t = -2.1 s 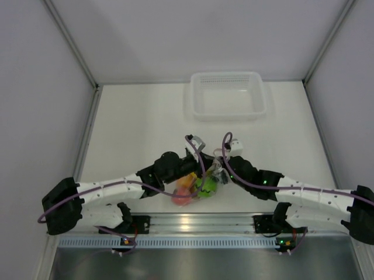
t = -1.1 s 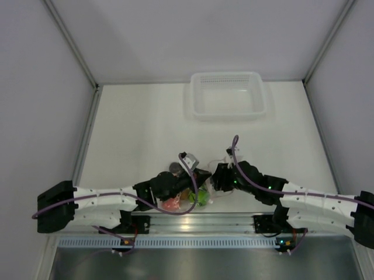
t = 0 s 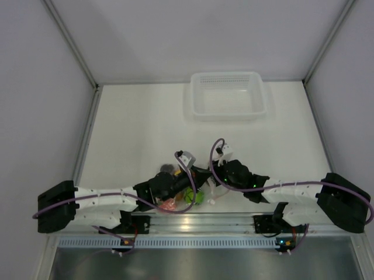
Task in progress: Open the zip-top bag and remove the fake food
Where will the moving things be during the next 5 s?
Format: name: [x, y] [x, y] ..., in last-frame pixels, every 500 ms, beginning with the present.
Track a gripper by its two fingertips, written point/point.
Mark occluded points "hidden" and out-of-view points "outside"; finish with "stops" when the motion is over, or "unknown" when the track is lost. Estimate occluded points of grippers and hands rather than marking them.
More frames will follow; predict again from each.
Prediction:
clear zip-top bag: [188, 186] [187, 187] [185, 187] [183, 187] [179, 184] [175, 181] [175, 180] [175, 179] [176, 180] [181, 177] [196, 172]
yellow toy pear: [181, 178] [179, 177] [177, 177] [176, 176] [173, 174] [168, 172] [165, 173] [164, 174] [165, 174] [165, 174] hidden
green toy watermelon: [194, 196] [194, 195] [192, 194] [192, 193] [188, 192] [185, 191] [184, 191] [181, 192] [180, 194] [183, 190] [200, 186]
red toy peach: [167, 204] [166, 206] [165, 206] [166, 206] [163, 204] [160, 201] [158, 200] [155, 200] [153, 201] [159, 199] [175, 195]
orange toy fruit: [175, 193] [174, 194] [173, 193] hidden [154, 179] [154, 179] [153, 178] [152, 178] [152, 179] [151, 179] hidden
dark purple toy fruit: [167, 170] [164, 172] [161, 173] [159, 173] [155, 171] [152, 168] [151, 168] [150, 167] [153, 167] [157, 165] [174, 162]
robot's left gripper: [212, 172]/[212, 172] [213, 172]/[213, 172] [210, 168]/[210, 168] [212, 171]/[212, 171] [208, 169]/[208, 169] [203, 170]/[203, 170] [196, 167]/[196, 167] [193, 165]/[193, 165] [196, 168]/[196, 168] [204, 159]/[204, 159] [224, 158]/[224, 158]
robot's right gripper: [200, 174]/[205, 172] [196, 174]/[201, 170] [192, 175]/[197, 173] [189, 176]/[196, 171] [183, 171]/[191, 166] [185, 167]/[187, 166] [182, 167]/[186, 164] [182, 174]/[185, 171] [184, 186]/[186, 184] [187, 177]/[189, 176] [203, 162]/[206, 162]

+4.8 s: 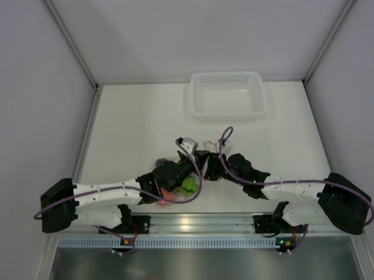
clear zip-top bag: [187, 173] [207, 170] [222, 170] [219, 170] [217, 167] stops
yellow toy pear: hidden [203, 174] [214, 173] [208, 168] [207, 168] [209, 165] [211, 163] stops
green and orange toy mango: hidden hidden [226, 158] [222, 157] [217, 154] [217, 153] [218, 154] hidden hidden hidden hidden
green toy watermelon: [189, 186] [214, 185] [230, 181] [226, 179] stops
red toy peach: [165, 197] [188, 193] [210, 194] [209, 194] [216, 191] [218, 190] stops
orange toy fruit: hidden [196, 181] [206, 179] [204, 177] [210, 176] [212, 175] [213, 174] hidden hidden hidden [214, 169]
dark purple toy fruit: [161, 164] [189, 159] hidden hidden [210, 156] hidden hidden hidden hidden hidden hidden
robot's left gripper: [210, 153]/[210, 153] [232, 161]/[232, 161] [227, 155]/[227, 155] [201, 157]/[201, 157] [194, 153]/[194, 153] [192, 155]/[192, 155] [193, 156]/[193, 156] [195, 155]/[195, 155] [196, 156]/[196, 156] stops
robot's right gripper: [193, 169]/[195, 169] [214, 156]/[216, 156] [233, 143]/[236, 143] [228, 143]/[230, 143] [230, 135]/[233, 135] [220, 146]/[224, 145] [217, 157]/[220, 155] [213, 160]/[217, 157] [206, 164]/[210, 161] [204, 163]/[211, 160] [204, 160]/[216, 156]

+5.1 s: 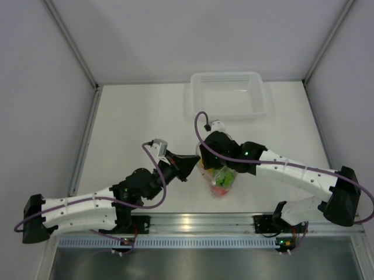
clear zip-top bag: [219, 165] [219, 165] [220, 165] [222, 165] [222, 164] [224, 163] stops
yellow toy pear: [209, 162] [209, 162] [209, 163] [211, 163] [215, 162] [215, 158] [215, 156] [214, 154] [217, 152] [217, 152] [214, 147]
green toy watermelon: [224, 178] [226, 177] [226, 178] [227, 178] [229, 177] [230, 175] stops
red toy peach: [220, 188] [221, 187] [223, 187] [225, 186] [226, 186] [228, 185] stops
orange toy fruit: [214, 169] hidden hidden hidden [220, 168] [220, 167] [220, 165] stops
robot's left gripper: [199, 156]/[199, 156] [201, 157]/[201, 157] [201, 157]/[201, 157] [200, 157]/[200, 157] [202, 158]/[202, 158] [203, 159]/[203, 159] [204, 158]/[204, 158] [204, 157]/[204, 157] [206, 156]/[206, 156] [207, 157]/[207, 157] [205, 154]/[205, 154]
robot's right gripper: [203, 161]/[216, 157] [201, 165]/[220, 159] [202, 166]/[218, 161] [205, 165]/[221, 160] [206, 162]/[223, 157] [204, 156]/[221, 151] [206, 155]/[223, 148] [208, 151]/[225, 145] [210, 147]/[228, 142] [209, 150]/[227, 144] [210, 153]/[227, 146]

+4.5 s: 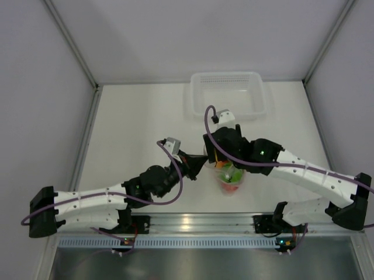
yellow toy pear: [217, 152] [214, 147] [210, 142] [225, 114] [237, 94] [235, 97] [234, 95] [233, 96] [233, 101] [232, 105] [232, 107]
green toy watermelon: [231, 173] [230, 174] [229, 174] [227, 173] [224, 172] stops
robot's left gripper: [207, 156]/[207, 156] [205, 154]/[205, 154] [204, 153]/[204, 153] [203, 152]/[203, 152] [201, 152]/[201, 152] [203, 153]/[203, 153] [204, 154]/[204, 154] [204, 154]/[204, 154] [205, 154]/[205, 154] [207, 153]/[207, 153] [211, 150]/[211, 150]
robot's right gripper: [209, 150]/[227, 144] [210, 154]/[227, 147] [207, 151]/[223, 143] [212, 114]/[231, 109] [233, 91]/[250, 91] [229, 96]/[244, 95] [228, 94]/[242, 93] [226, 93]/[244, 91] [230, 85]/[250, 83] [243, 83]/[256, 83] [221, 130]/[229, 127]

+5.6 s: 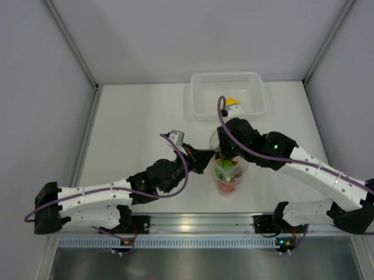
green and orange toy mango: [227, 152] [228, 153] [228, 153] [227, 152] [226, 152] [226, 152] [226, 150] [225, 149] [224, 147] [223, 145] [224, 144]
robot's right gripper: [220, 146]/[226, 144] [224, 149]/[233, 147] [223, 148]/[233, 145] [220, 149]/[233, 144] [218, 148]/[231, 144] [218, 148]/[230, 144] [219, 145]/[231, 141] [215, 146]/[227, 141] [214, 142]/[226, 136] [213, 139]/[226, 133] [220, 140]/[234, 134]

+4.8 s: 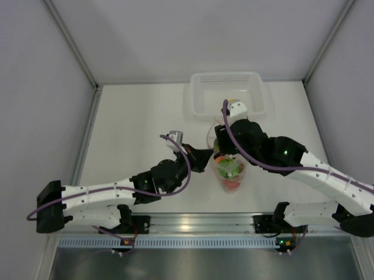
green and orange toy mango: [223, 145] [228, 128] [235, 101] [239, 88] [236, 87] [233, 94] [238, 96] [231, 95] stops
robot's left gripper: [212, 150]/[212, 150] [212, 150]/[212, 150] [212, 150]/[212, 150] [211, 149]/[211, 149] [213, 152]/[213, 152] [215, 153]/[215, 153] [217, 154]/[217, 154] [220, 152]/[220, 152] stops
robot's right gripper: [218, 140]/[231, 134] [221, 135]/[234, 129] [233, 97]/[249, 93] [240, 79]/[255, 78] [232, 79]/[244, 78] [229, 90]/[240, 90] [231, 77]/[247, 78] [241, 91]/[250, 90] [220, 140]/[226, 138] [226, 154]/[233, 152] [224, 160]/[232, 157]

